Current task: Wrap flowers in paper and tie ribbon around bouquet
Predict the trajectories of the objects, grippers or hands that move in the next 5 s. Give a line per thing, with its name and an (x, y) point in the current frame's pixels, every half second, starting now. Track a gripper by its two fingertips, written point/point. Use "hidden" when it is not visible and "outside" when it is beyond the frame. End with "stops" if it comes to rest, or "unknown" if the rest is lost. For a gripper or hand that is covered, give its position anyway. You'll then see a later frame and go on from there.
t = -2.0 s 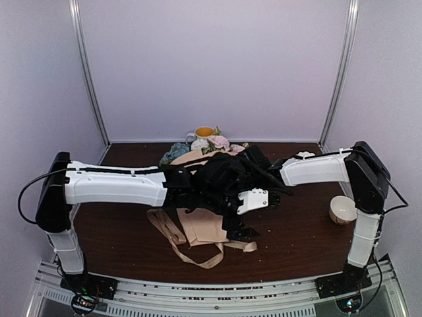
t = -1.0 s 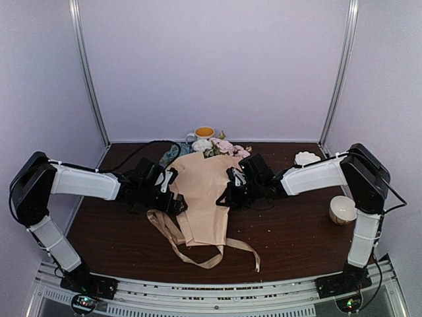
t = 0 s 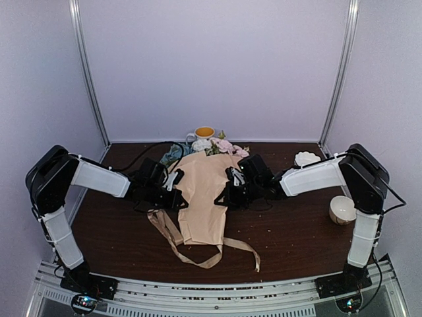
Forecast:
tan satin ribbon: (195, 244) (195, 244) (195, 244) (196, 239) (196, 230) (197, 222) (198, 214) (196, 216) (196, 217) (196, 216) (194, 212)
robot's left gripper: (187, 205)/(187, 205) (187, 206)/(187, 206) (187, 206)/(187, 206) (188, 204)/(188, 204) (189, 199)/(189, 199) (189, 199)/(189, 199) (191, 203)/(191, 203) (189, 205)/(193, 205) (155, 197)/(170, 200) (159, 217)/(163, 218) (156, 198)/(156, 198)
robot's right gripper: (215, 202)/(216, 203) (227, 205)/(237, 205) (245, 248)/(259, 239) (251, 240)/(251, 240) (274, 187)/(275, 187) (280, 141)/(280, 141) (207, 158)/(207, 158) (206, 193)/(206, 193) (210, 197)/(210, 197) stops

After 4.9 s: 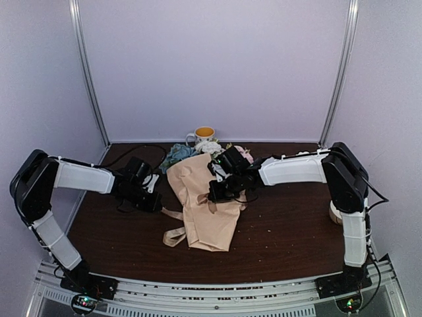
tan satin ribbon: (196, 215) (181, 186) (192, 184) (196, 182) (196, 181) (204, 187) (206, 187) (206, 189) stops
robot's left gripper: (160, 208)/(160, 208) (124, 112)/(124, 112) (137, 122)/(137, 122) (176, 129)/(176, 129) (192, 127)/(192, 127) (220, 139)/(220, 139) (215, 140)/(215, 140) (209, 144)/(209, 144) (209, 145)/(209, 145) (209, 146)/(210, 146) (205, 164)/(213, 177)
robot's right gripper: (210, 197)/(210, 197) (211, 198)/(211, 197) (214, 188)/(214, 188) (204, 130)/(204, 130) (187, 155)/(187, 155) (184, 168)/(189, 169) (198, 155)/(205, 158) (213, 153)/(223, 157) (217, 149)/(227, 151) (214, 161)/(214, 161) (219, 158)/(219, 158)

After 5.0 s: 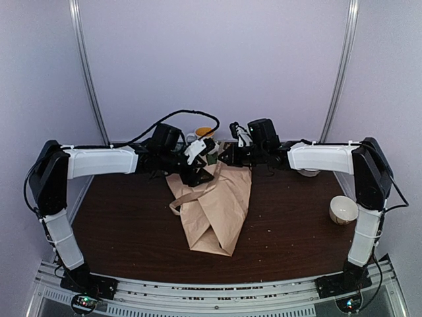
tan satin ribbon: (208, 190) (208, 192) (208, 193) (208, 192) (207, 193) (205, 198) (204, 200) (204, 200) (204, 198) stops
robot's left gripper: (205, 165)/(212, 178) (207, 177)/(211, 185) (208, 184)/(208, 185) (203, 179)/(203, 179) (202, 170)/(203, 170) (201, 189)/(202, 192) (213, 181)/(215, 198) (216, 191)/(216, 192) (216, 181)/(216, 181) (217, 177)/(217, 177) (215, 174)/(216, 174)
robot's right gripper: (219, 158)/(219, 158) (218, 159)/(218, 159) (218, 160)/(218, 160) (220, 172)/(221, 172) (220, 184)/(220, 184) (219, 188)/(219, 188) (219, 188)/(219, 188) (219, 188)/(219, 188) (218, 193)/(219, 193) (221, 211)/(223, 210) (245, 199)/(249, 199)

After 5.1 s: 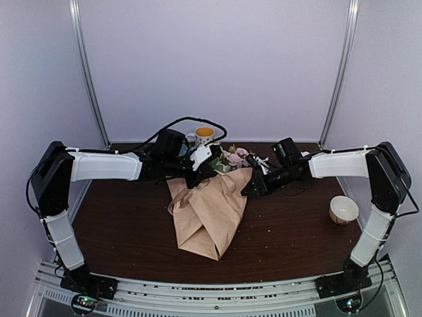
robot's left gripper: (216, 174)/(216, 174) (217, 176)/(217, 176) (217, 177)/(217, 177) (216, 178)/(216, 178) (214, 181)/(214, 181) (214, 185)/(214, 185) (214, 180)/(214, 180) (212, 175)/(212, 176) (207, 175)/(207, 175) stops
robot's right gripper: (242, 193)/(246, 193) (226, 188)/(227, 188) (234, 186)/(239, 185) (231, 186)/(231, 186) (207, 199)/(208, 199) (219, 213)/(220, 213) (227, 190)/(231, 190) (215, 194)/(218, 194) (203, 199)/(205, 199) (213, 208)/(214, 208) (223, 193)/(224, 193)

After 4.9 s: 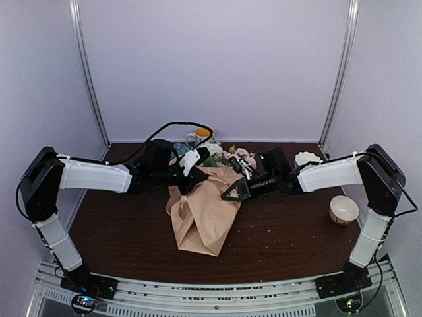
robot's right gripper: (222, 197)/(222, 197) (223, 186)/(226, 186) (220, 181)/(226, 182) (225, 179)/(231, 180) (222, 177)/(229, 177) (216, 175)/(222, 175) (206, 190)/(209, 190) (197, 195)/(198, 196) (217, 184)/(219, 184) (203, 196)/(207, 193) (204, 191)/(210, 188)

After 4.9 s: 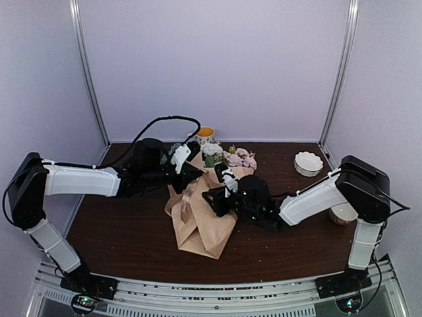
tan satin ribbon: (200, 195) (199, 193) (198, 193) (199, 193) (199, 196) (199, 199) (199, 198) (199, 198) (199, 198) (200, 201) (200, 204)
robot's left gripper: (201, 173)/(201, 173) (202, 173)/(202, 173) (204, 174)/(204, 174) (204, 174)/(204, 174) (203, 171)/(203, 172) (206, 186)/(206, 186) (202, 179)/(203, 179) (203, 179)/(203, 179) (203, 179)/(203, 179) (203, 181)/(203, 181) (191, 168)/(201, 181)
robot's right gripper: (204, 193)/(210, 191) (206, 178)/(215, 175) (202, 176)/(212, 173) (203, 171)/(203, 171) (203, 186)/(203, 185) (205, 203)/(206, 203) (206, 212)/(209, 211) (207, 187)/(213, 186) (205, 191)/(210, 190) (205, 198)/(205, 197) (210, 200)/(210, 200)

